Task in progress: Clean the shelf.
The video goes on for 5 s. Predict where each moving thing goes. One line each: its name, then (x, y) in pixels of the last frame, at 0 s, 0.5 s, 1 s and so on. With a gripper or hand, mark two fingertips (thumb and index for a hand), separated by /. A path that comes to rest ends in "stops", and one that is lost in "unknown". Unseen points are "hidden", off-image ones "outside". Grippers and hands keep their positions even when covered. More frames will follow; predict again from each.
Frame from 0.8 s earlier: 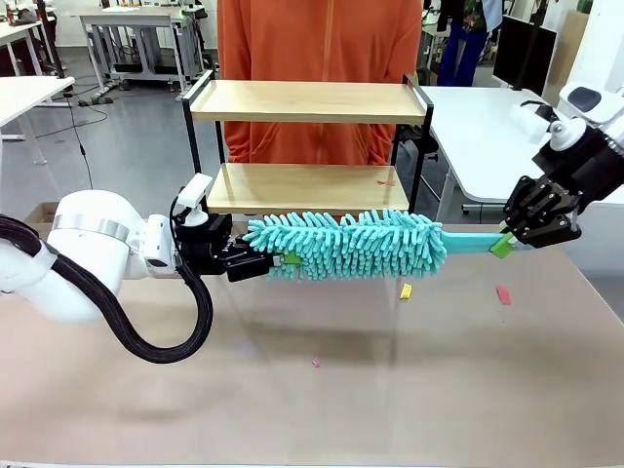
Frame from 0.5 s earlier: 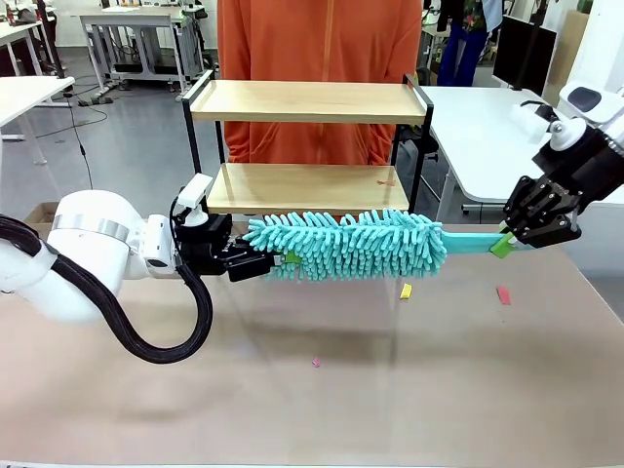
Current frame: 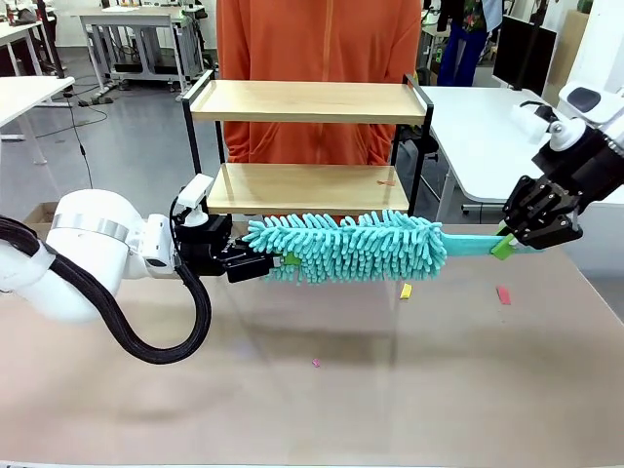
turquoise microfiber duster: (378, 247) (380, 250) (378, 226) (375, 203) (273, 75) (101, 10) (21, 15) (20, 49) (39, 119) (49, 136) (47, 133)
robot's left gripper: (304, 258)/(306, 253) (304, 259)/(306, 253) (304, 259)/(306, 253) (296, 228)/(298, 222) (223, 110)/(223, 103) outside outside outside (2, 141)/outside (20, 158)/(13, 158) (17, 156)/(9, 156)
robot's right gripper: (490, 242)/(499, 258) (522, 178)/(534, 205) (617, 138)/outside stops

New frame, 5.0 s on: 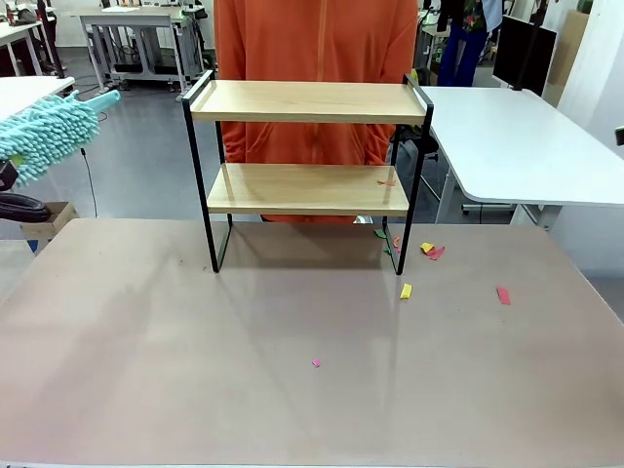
turquoise microfiber duster: (47, 133) (47, 133) (48, 134) (51, 135) (52, 136) (52, 137) (52, 139) (53, 140) (57, 143) (57, 152) (164, 162)
human hand: outside (82, 142)/(89, 162) (83, 101)/(96, 128) (88, 103)/(101, 124) (91, 105)/(105, 121) (91, 106)/(106, 122) (91, 107)/(107, 124) (92, 108)/(107, 124) (99, 110)/(113, 127) (102, 122)/(114, 139) (173, 137)/(179, 148)
robot's left gripper: (17, 156)/(9, 156) (17, 156)/(9, 156) (17, 156)/(9, 156) (21, 156)/(5, 157) (24, 145)/outside outside outside stops

